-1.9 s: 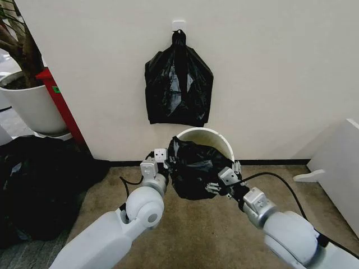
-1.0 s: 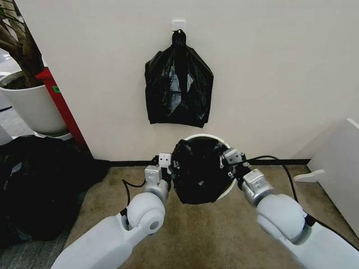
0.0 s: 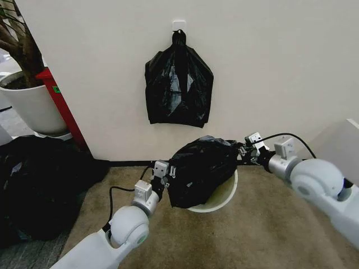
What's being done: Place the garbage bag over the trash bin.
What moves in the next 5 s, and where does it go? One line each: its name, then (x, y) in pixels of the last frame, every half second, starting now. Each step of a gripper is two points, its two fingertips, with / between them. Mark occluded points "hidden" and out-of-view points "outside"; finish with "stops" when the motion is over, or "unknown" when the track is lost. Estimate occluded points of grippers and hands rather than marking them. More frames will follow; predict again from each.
black garbage bag: (202, 170) (196, 162) (189, 159) (188, 159) (192, 158) (194, 156) (192, 154) (190, 150) (192, 147) stops
white trash bin: (204, 177) (199, 166) (192, 162) (190, 162) (193, 162) (195, 160) (193, 157) (191, 153) (193, 150) (194, 148) (194, 146)
robot's left gripper: (175, 157)/(176, 157) (169, 150)/(170, 150) (161, 149)/(162, 149) (161, 156)/(161, 156) (164, 153)/(164, 153) (166, 151)/(167, 151) (164, 148)/(164, 148) (163, 143)/(163, 143) (165, 140)/(165, 140) stops
robot's right gripper: (232, 144)/(232, 144) (239, 145)/(235, 148) (254, 131)/(240, 136) (230, 154)/(208, 150) (206, 173)/(185, 165) (205, 173)/(189, 167) (204, 165)/(199, 164) (210, 163)/(197, 163) (210, 164)/(193, 162) (203, 161)/(196, 161) (206, 164)/(205, 164)

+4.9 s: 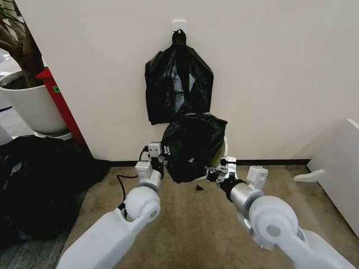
black garbage bag: (194, 146) (187, 143) (186, 144) (183, 141) (183, 139) (184, 140) (183, 141) (186, 150) (186, 153) (185, 155) (185, 156)
white trash bin: (195, 147) (188, 142) (187, 142) (184, 139) (183, 136) (184, 138) (184, 138) (187, 150) (186, 153) stops
robot's left gripper: (165, 138)/(166, 138) (158, 136)/(158, 136) (157, 137)/(158, 137) (154, 132)/(154, 132) (153, 132)/(154, 132) (155, 133)/(155, 133) (154, 133)/(154, 133) (157, 145)/(158, 145) (158, 156)/(158, 156) (154, 155)/(154, 154) (157, 155)/(158, 155)
robot's right gripper: (203, 163)/(203, 163) (213, 172)/(213, 172) (211, 172)/(210, 172) (219, 182)/(215, 181) (213, 177)/(201, 171) (218, 180)/(202, 171) (222, 185)/(207, 175) (231, 186)/(215, 179) (235, 189)/(218, 183) (234, 185)/(217, 182) (236, 186)/(221, 183)

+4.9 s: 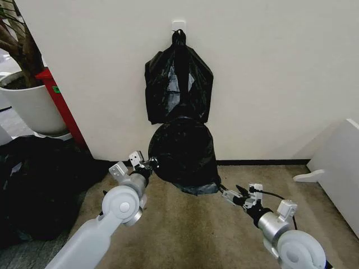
black garbage bag: (184, 156) (189, 158) (195, 161) (195, 176) (195, 188) (199, 194) (200, 197) (200, 199) (201, 198) (210, 207) (215, 215)
white trash bin: (183, 154) (189, 156) (196, 160) (195, 175) (195, 188) (199, 195) (200, 198) (200, 200) (201, 200) (210, 207) (215, 215)
robot's left gripper: (156, 155)/(156, 155) (164, 157)/(164, 157) (167, 165)/(167, 165) (168, 165)/(168, 165) (173, 171)/(173, 171) (177, 170)/(177, 170) (185, 174)/(185, 175) (187, 174)/(188, 175) (180, 170)/(181, 171) (188, 174)/(188, 175) (193, 178)/(194, 178)
robot's right gripper: (235, 184)/(218, 182) (237, 185)/(225, 184) (243, 192)/(238, 195) (258, 185)/(253, 188) (257, 160)/(246, 161) (244, 169)/(231, 172) (252, 169)/(239, 171) (268, 171)/(255, 171) (243, 166)/(229, 166) (253, 168)/(240, 166) (260, 175)/(247, 173)

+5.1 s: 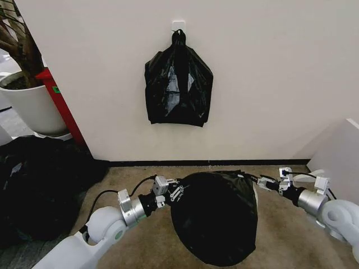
black garbage bag: (215, 216) (208, 212) (195, 180) (198, 179) (201, 178) (207, 177) (213, 177) (215, 178) stops
white trash bin: (215, 217) (208, 212) (195, 180) (198, 180) (201, 179) (207, 178) (213, 179) (215, 179) stops
robot's left gripper: (193, 177)/(194, 178) (186, 179)/(187, 179) (170, 167)/(170, 167) (168, 167)/(168, 167) (174, 163)/(174, 163) (180, 164)/(180, 164) (183, 164)/(184, 164) (185, 165)/(185, 165) (182, 165)/(182, 165) (181, 163)/(182, 163) (184, 164)/(185, 164)
robot's right gripper: (260, 175)/(248, 173) (259, 169)/(248, 168) (255, 152)/(240, 153) (213, 162)/(195, 167) (203, 169)/(199, 169) (205, 168)/(205, 168) (205, 168)/(205, 168) (207, 170)/(206, 170) (203, 173)/(203, 173) (193, 186)/(193, 186) (202, 170)/(202, 170)

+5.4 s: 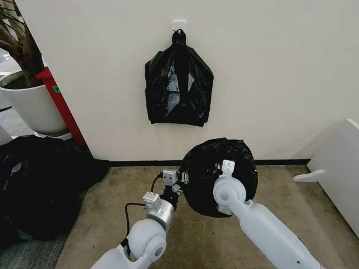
black garbage bag: (219, 177) (219, 179) (217, 178) (208, 174) (200, 170) (200, 169) (200, 169) (201, 170) stops
white trash bin: (219, 178) (221, 180) (218, 179) (209, 175) (201, 171) (201, 169) (202, 170) (202, 170) stops
robot's left gripper: (187, 163)/(188, 163) (189, 163)/(189, 163) (187, 164)/(187, 164) (181, 163)/(182, 163) (173, 160)/(174, 160) (173, 157)/(174, 157) (174, 158)/(175, 158) (175, 157)/(175, 157) (175, 157)/(175, 157) (177, 156)/(177, 156) (177, 156)/(178, 156)
robot's right gripper: (211, 169)/(211, 169) (216, 170)/(215, 170) (204, 172)/(204, 172) (215, 162)/(207, 162) (233, 166)/(212, 167) (226, 166)/(212, 167) (228, 164)/(214, 165) (230, 164)/(217, 165) (229, 166)/(217, 166) (230, 167)/(227, 167) (228, 167)/(228, 167)

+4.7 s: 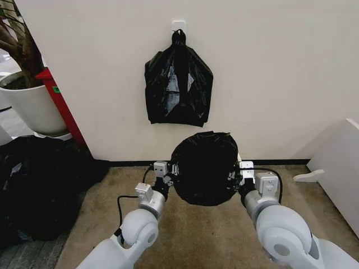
black garbage bag: (205, 168) (203, 168) (200, 168) (200, 167) (198, 166) (197, 168) (203, 176) (208, 184) (211, 188) (205, 180) (196, 170)
white trash bin: (206, 169) (204, 169) (202, 169) (200, 167) (198, 166) (197, 167) (203, 176) (208, 184) (211, 188) (205, 180) (197, 170)
robot's left gripper: (177, 156)/(178, 156) (176, 156)/(176, 156) (171, 158)/(171, 158) (170, 157)/(170, 157) (166, 156)/(167, 156) (164, 155)/(164, 155) (163, 159)/(164, 159) (179, 163)/(179, 163) (182, 164)/(182, 164) (183, 163)/(183, 164) (162, 165)/(163, 165)
robot's right gripper: (229, 167)/(229, 167) (231, 164)/(231, 164) (235, 165)/(235, 165) (239, 165)/(239, 165) (236, 165)/(236, 165) (233, 160)/(228, 160) (242, 147)/(226, 146) (246, 148)/(233, 145) (241, 151)/(227, 148) (247, 148)/(232, 146) (251, 153)/(237, 151)

